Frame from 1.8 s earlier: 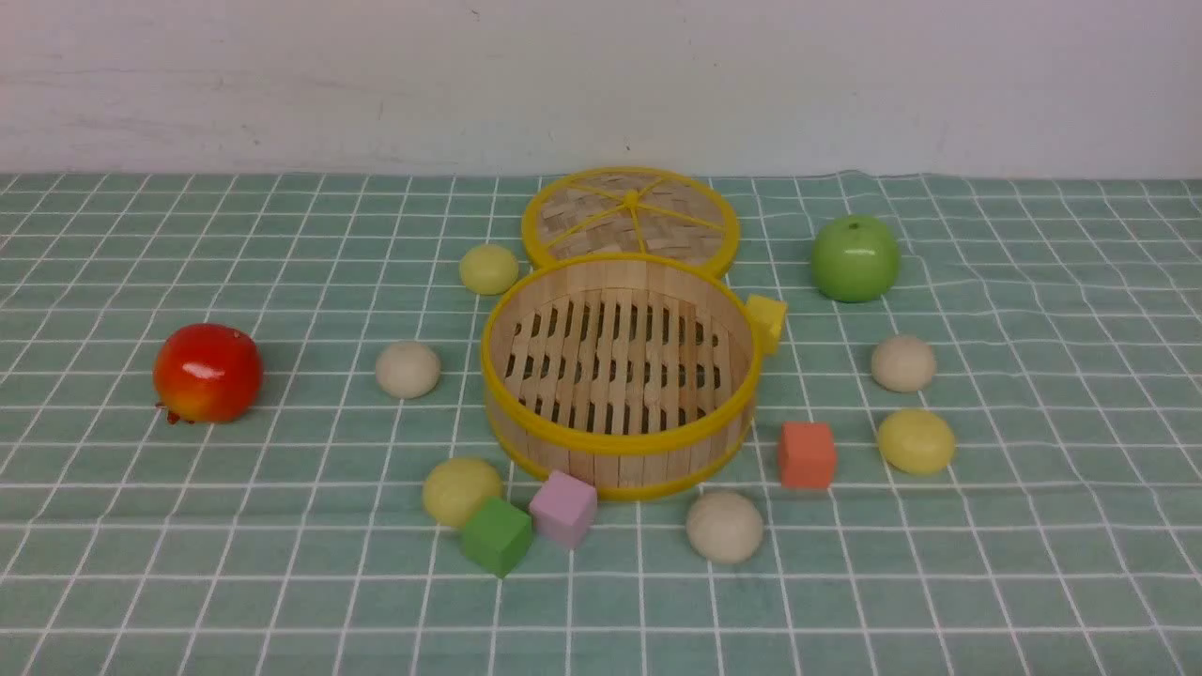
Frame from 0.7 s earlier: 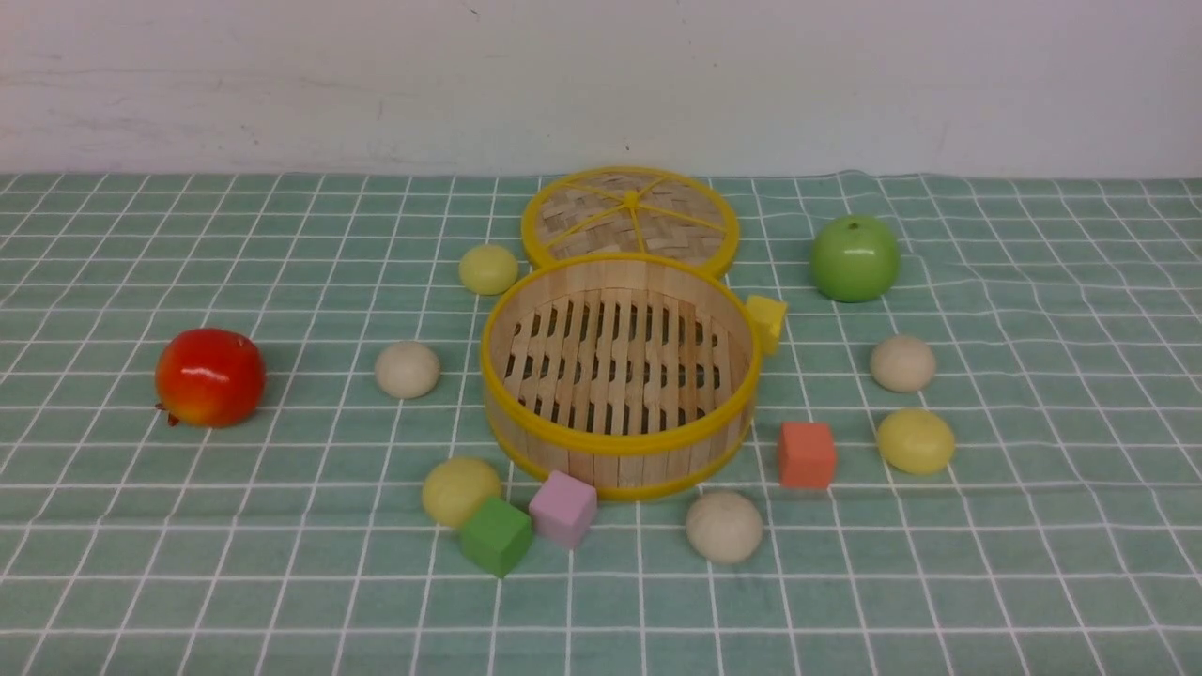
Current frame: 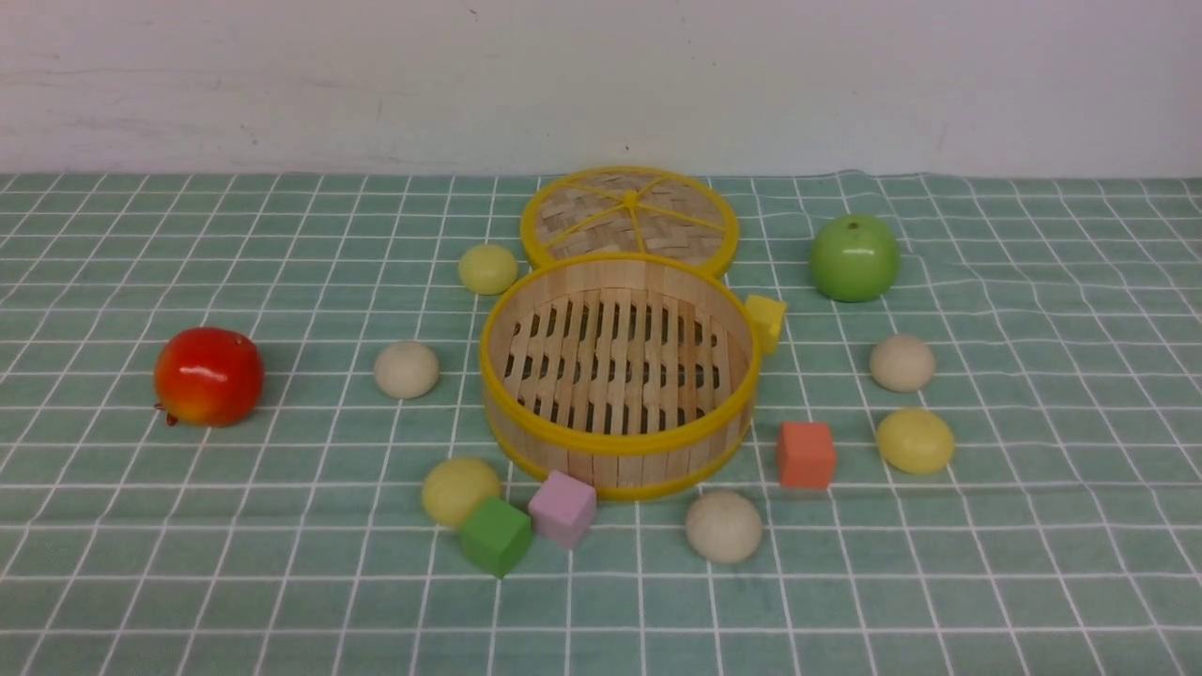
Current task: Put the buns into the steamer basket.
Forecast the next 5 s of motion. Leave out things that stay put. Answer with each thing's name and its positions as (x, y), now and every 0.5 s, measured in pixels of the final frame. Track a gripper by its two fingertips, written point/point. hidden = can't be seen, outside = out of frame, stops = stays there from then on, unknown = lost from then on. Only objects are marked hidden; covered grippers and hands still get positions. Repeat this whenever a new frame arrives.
yellow bun: (462, 492) (462, 492) (462, 492) (462, 492) (462, 492) (462, 492) (462, 492) (455, 485) (447, 477) (496, 380) (544, 372)
robot's left gripper: outside outside (111, 500)/(159, 484) (322, 469)/(363, 465) (416, 436)/(453, 438) (435, 436)/(471, 438) (439, 468)/(474, 470) (442, 477)/(472, 480) (448, 473)/(448, 473) (482, 343)/(482, 343) (550, 336)/(550, 336)

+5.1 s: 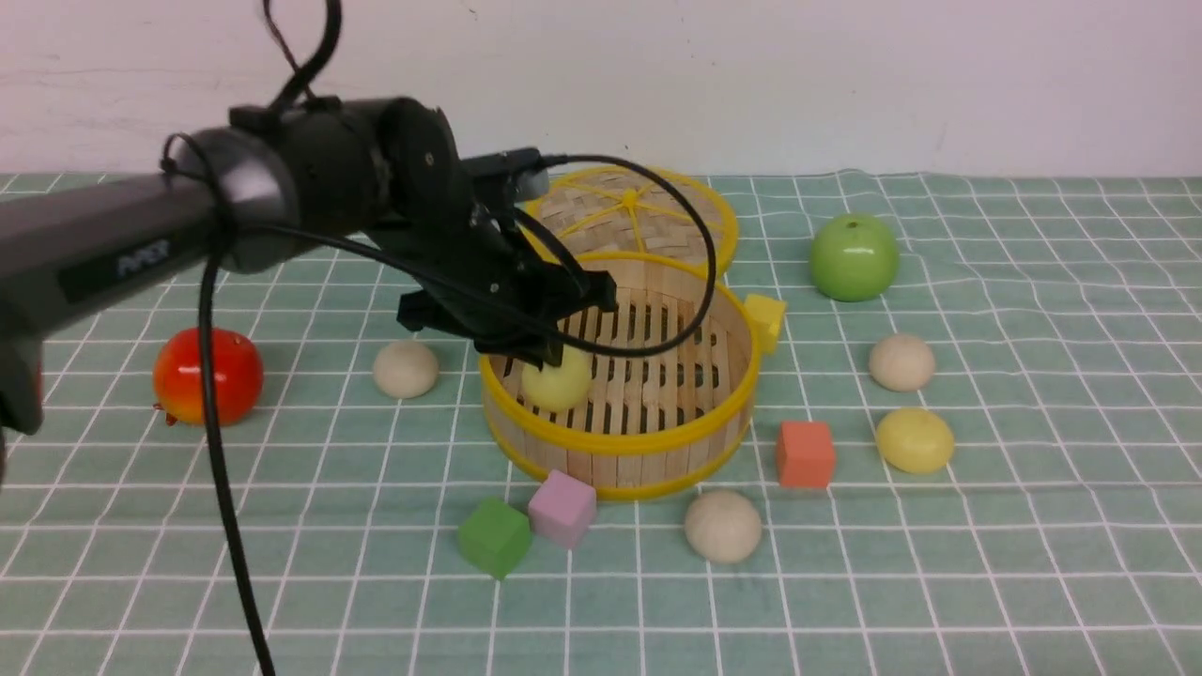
robot's left gripper: (556, 355)/(556, 355) (559, 377)/(572, 376) (496, 306)/(554, 301) (375, 278)/(434, 272) (383, 272)/(440, 265) (357, 277)/(414, 273) (386, 329)/(424, 327) (393, 338)/(425, 337) (404, 351)/(404, 351) (405, 246)/(405, 246) (545, 259)/(545, 259)

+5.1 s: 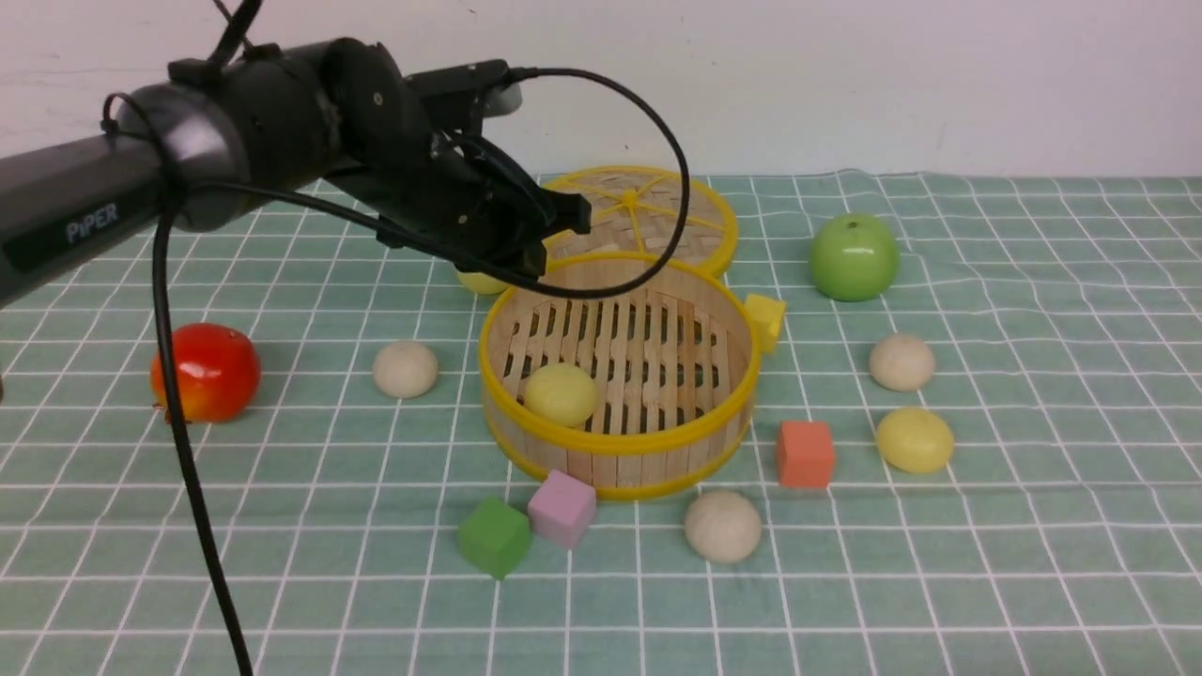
white bun: (406, 370) (406, 370) (406, 370) (406, 370) (406, 370) (406, 370) (406, 370) (406, 374) (406, 374) (417, 346) (428, 319)
robot's left gripper: (544, 263)/(544, 263) (430, 257)/(430, 257) (377, 302)/(411, 303) (395, 324)/(429, 326) (396, 338)/(428, 341) (390, 332)/(422, 335) (392, 338)/(424, 341) (393, 351)/(423, 354) stops

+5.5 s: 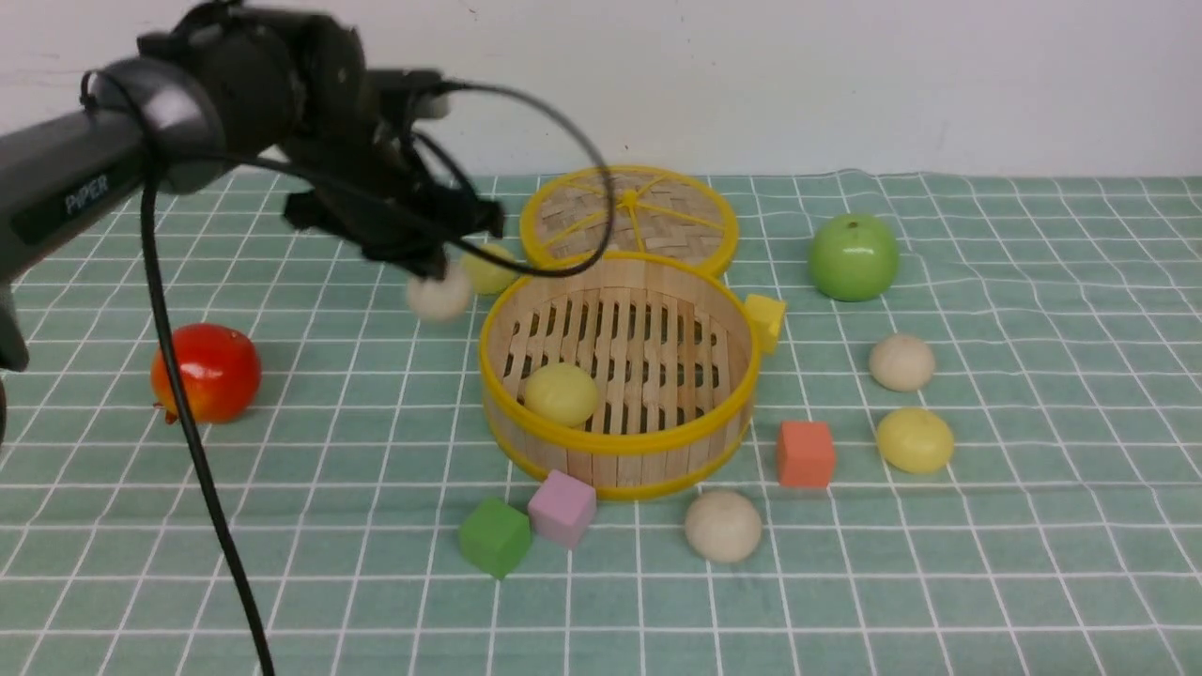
white bun: (439, 291) (532, 330) (556, 336) stops
yellow bun: (488, 269) hidden (488, 269) (488, 269) (488, 269) (488, 269) (488, 269) (493, 218) (608, 226) (627, 295) (624, 319)
robot's left gripper: (442, 269)/(442, 269) (551, 306)/(553, 307) (508, 226)/(554, 222) (479, 203)/(508, 199) (478, 224)/(507, 223) (480, 246)/(509, 245) (495, 245)/(495, 245) (477, 163)/(477, 163) (632, 180)/(632, 180) (640, 259)/(641, 259) (616, 264)/(662, 268)

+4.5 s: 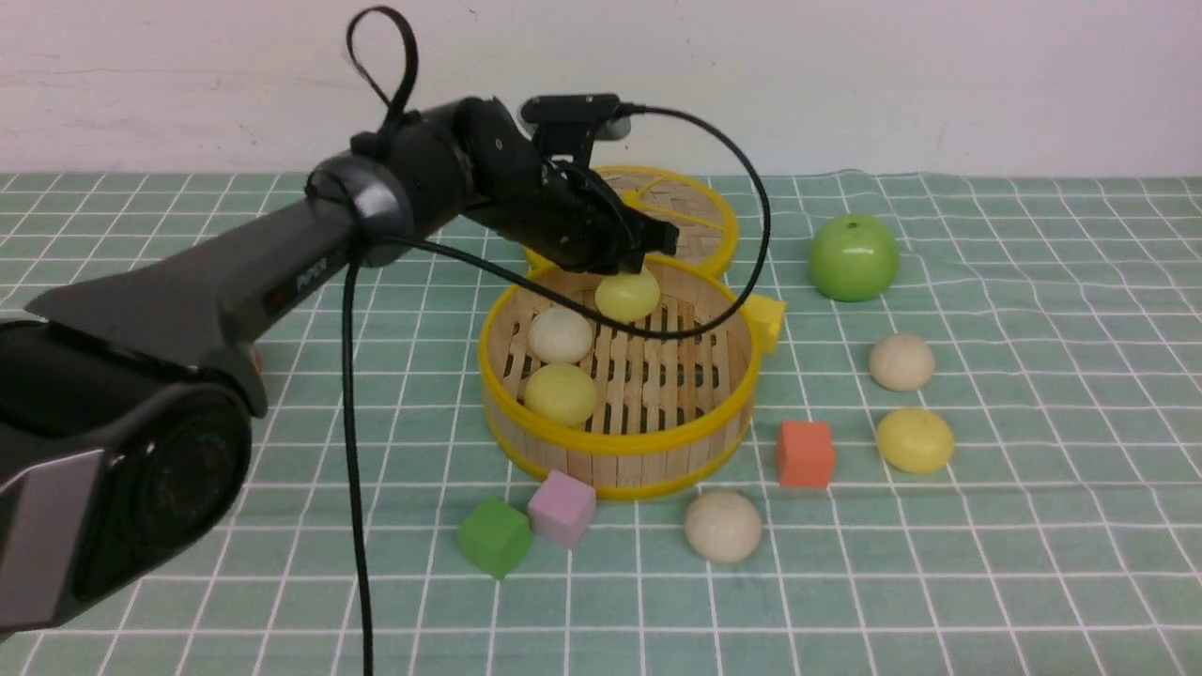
yellow bun: (627, 295) (624, 319) stops
robot's left gripper: (640, 259)/(641, 259) (616, 264)/(662, 268) (403, 38)/(486, 46) outside outside outside outside outside stops

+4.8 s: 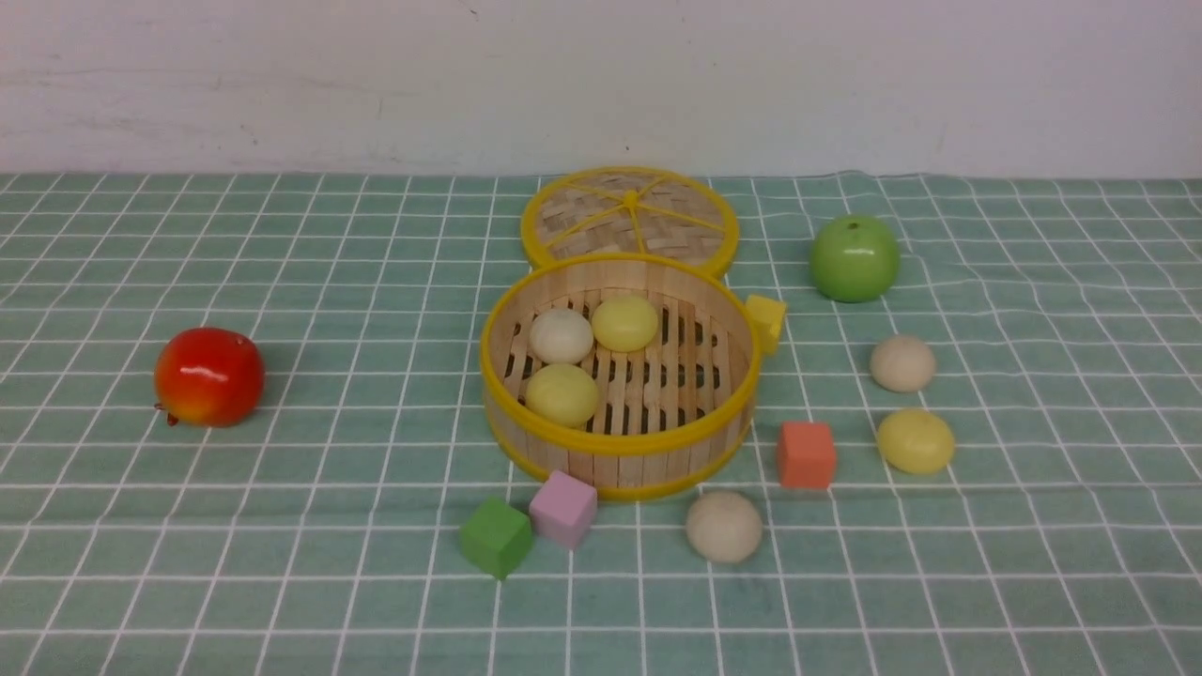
white bun: (723, 526) (723, 526) (723, 526) (723, 526) (724, 527) (726, 528) (723, 504) (702, 456) (674, 432) (646, 408) (632, 413)
robot's right gripper: outside outside (870, 402)/(895, 409) (727, 491)/(763, 482) (705, 497)/(740, 489) (702, 512)/(735, 503) (731, 523)/(734, 522) (666, 318)/(669, 317) (618, 379)/(621, 378) (632, 390)/(635, 389) (626, 390)/(634, 388)

